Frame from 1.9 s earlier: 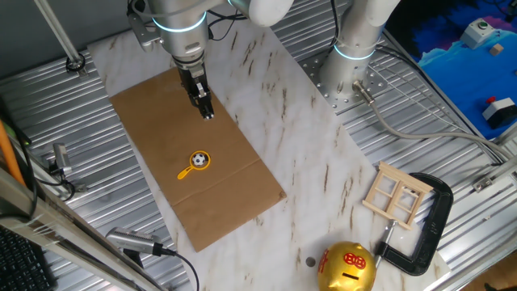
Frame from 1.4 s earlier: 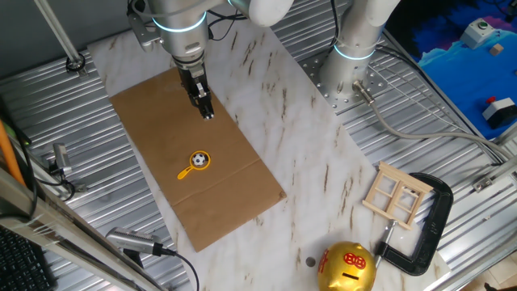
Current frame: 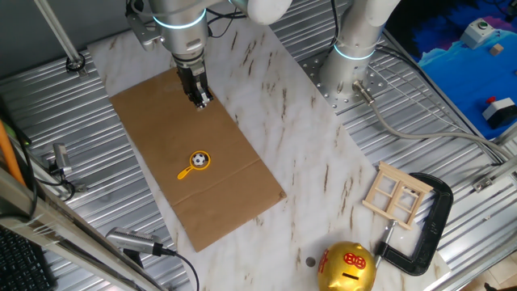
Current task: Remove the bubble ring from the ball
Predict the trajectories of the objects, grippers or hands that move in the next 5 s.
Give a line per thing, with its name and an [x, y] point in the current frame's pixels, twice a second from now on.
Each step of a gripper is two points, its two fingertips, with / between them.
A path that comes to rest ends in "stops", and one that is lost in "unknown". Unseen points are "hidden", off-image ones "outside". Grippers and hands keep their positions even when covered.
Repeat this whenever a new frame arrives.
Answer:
gripper: [200, 109]/[198, 106] [199, 108]/[199, 108] [199, 107]/[199, 107] [199, 107]/[199, 107] [199, 108]/[199, 108] [199, 108]/[199, 108] [199, 108]/[199, 108] [199, 118]/[199, 118] [187, 142]/[187, 142] [179, 151]/[179, 151] [181, 149]/[181, 149]

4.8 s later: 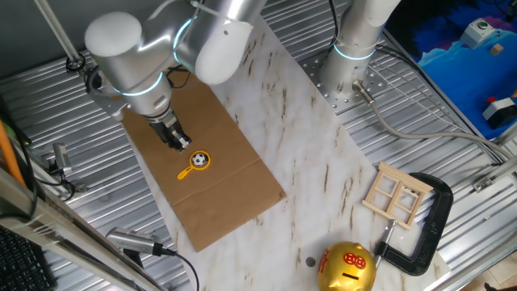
gripper: [180, 150]/[180, 150] [180, 146]/[180, 146] [180, 146]/[180, 146] [180, 152]/[180, 152] [180, 169]/[177, 166] [185, 171]/[175, 161] [187, 175]/[176, 163] [187, 176]/[180, 167] [188, 176]/[180, 167] [189, 177]/[181, 168] [187, 175]/[184, 170]

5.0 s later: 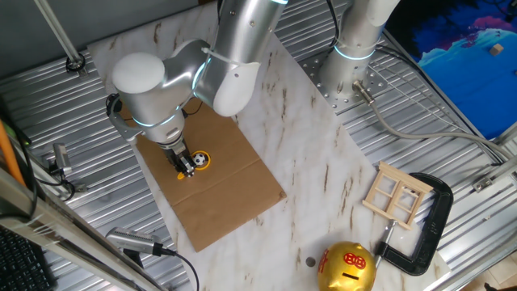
yellow bubble ring: [195, 165] [195, 165] [195, 165] [195, 165] [195, 165] [195, 164] [196, 162] [196, 160] [196, 160] [194, 157] [191, 152]
gripper: [187, 175]/[184, 170] [188, 175]/[184, 170] [188, 175]/[184, 170] [188, 175]/[184, 170] [188, 175]/[184, 170] [188, 172]/[186, 170] [188, 172]/[186, 170] [188, 169]/[186, 166] [189, 169]/[186, 166] [189, 168]/[186, 165] [184, 161]/[182, 159]

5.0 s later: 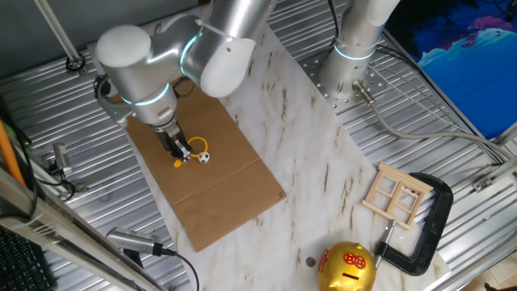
yellow bubble ring: [191, 152] [188, 139] [185, 129] [184, 126] [180, 118] [176, 118] [176, 123] stops
gripper: [183, 160]/[181, 157] [179, 146]/[176, 144] [178, 137]/[176, 135] [178, 138]/[175, 135] [172, 125]/[169, 123] [168, 128]/[166, 126] [169, 132]/[166, 130] [169, 132]/[166, 131] [172, 133]/[167, 130] [178, 127]/[178, 127] [177, 128]/[177, 128]

